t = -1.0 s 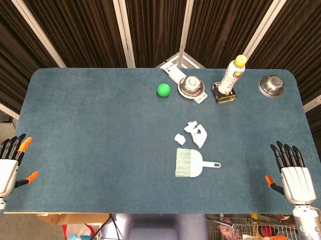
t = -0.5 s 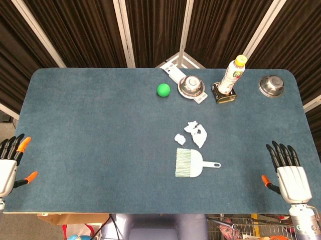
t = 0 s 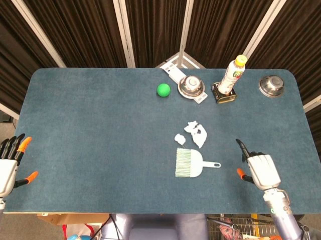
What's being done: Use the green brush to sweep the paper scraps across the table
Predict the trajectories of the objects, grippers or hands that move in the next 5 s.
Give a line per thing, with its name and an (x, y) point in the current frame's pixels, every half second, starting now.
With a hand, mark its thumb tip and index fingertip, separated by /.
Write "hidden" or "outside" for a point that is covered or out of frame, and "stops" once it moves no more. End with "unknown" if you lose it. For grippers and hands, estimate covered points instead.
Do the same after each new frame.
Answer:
green hand brush: (195, 163) (195, 163) (195, 163) (195, 163) (195, 163) (196, 161) (195, 154) (190, 149) (208, 136) (239, 117) (208, 129)
small white paper ball: (180, 139) (180, 139) (180, 139) (180, 139) (180, 139) (180, 139) (180, 139) (180, 139) (188, 133) (193, 134) hidden
crumpled white paper scrap: (191, 127) (191, 127) (191, 127) (191, 127) (191, 127) (191, 127) (191, 127) (191, 127) (192, 127) (206, 120) (206, 120)
long white paper scrap: (200, 136) (200, 136) (200, 136) (200, 136) (200, 136) (200, 136) (200, 136) (200, 136) hidden (213, 130) hidden
right robot hand: (238, 169)/(237, 140) (216, 169)/(214, 155) (212, 169)/(210, 157) (210, 169)/(209, 158) (211, 168)/(211, 160) (212, 163)/(212, 155) (211, 156)/(211, 148) (206, 149)/(204, 137) (222, 134)/(220, 124) (253, 117)/(251, 106) (220, 127)/(216, 116)

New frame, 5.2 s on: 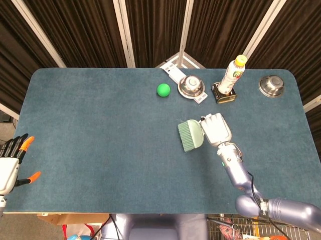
green hand brush: (196, 134) (209, 127) (231, 116) (228, 119) (214, 127) (226, 123) (248, 116) (232, 131) (205, 151) (197, 159) (199, 160)
small white paper ball: hidden hidden (212, 126) (214, 126) hidden hidden (233, 119) stops
crumpled white paper scrap: (206, 120) (206, 120) (206, 120) (206, 120) hidden hidden (232, 111) stops
long white paper scrap: hidden hidden (222, 132) (233, 133) hidden hidden (234, 131) stops
right robot hand: (207, 131)/(202, 119) (220, 125)/(217, 114) (243, 114)/(241, 103) (238, 117)/(236, 105) (224, 124)/(220, 113) (236, 120)/(233, 109) (258, 114)/(257, 103) (246, 132)/(245, 120) (222, 152)/(220, 140) (218, 159)/(214, 141) (227, 160)/(221, 134)

